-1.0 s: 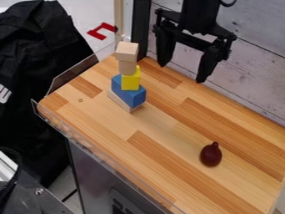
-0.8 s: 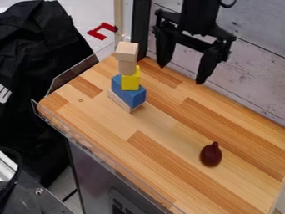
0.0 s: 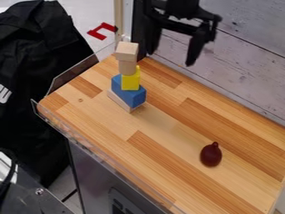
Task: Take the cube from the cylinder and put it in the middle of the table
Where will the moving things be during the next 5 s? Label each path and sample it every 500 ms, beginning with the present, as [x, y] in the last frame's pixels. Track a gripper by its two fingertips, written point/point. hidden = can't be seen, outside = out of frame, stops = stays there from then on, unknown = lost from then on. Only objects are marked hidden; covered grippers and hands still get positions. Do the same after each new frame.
plain wooden cube: [127, 51] [127, 51] [127, 51] [127, 51] [127, 51] [129, 48] [132, 45] [167, 49] [196, 90] [203, 118] [201, 122]
black robot gripper: [150, 54]/[189, 65] [125, 41]/[164, 49] [104, 38]/[142, 43] [106, 47]/[144, 52] [107, 55]/[146, 60] [112, 52]/[146, 57] [117, 49]/[146, 54] [152, 52]/[178, 60] [182, 91]/[207, 101] [190, 121]/[213, 131] [187, 124]/[209, 134]

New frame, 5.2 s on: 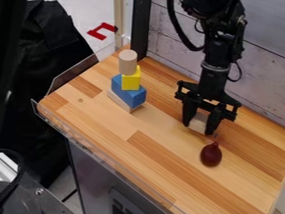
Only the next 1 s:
plain wooden cube: [199, 123] [196, 124] [193, 125]
black robot gripper: [186, 126]/[208, 135] [182, 123]/[207, 134] [178, 119]/[207, 133]

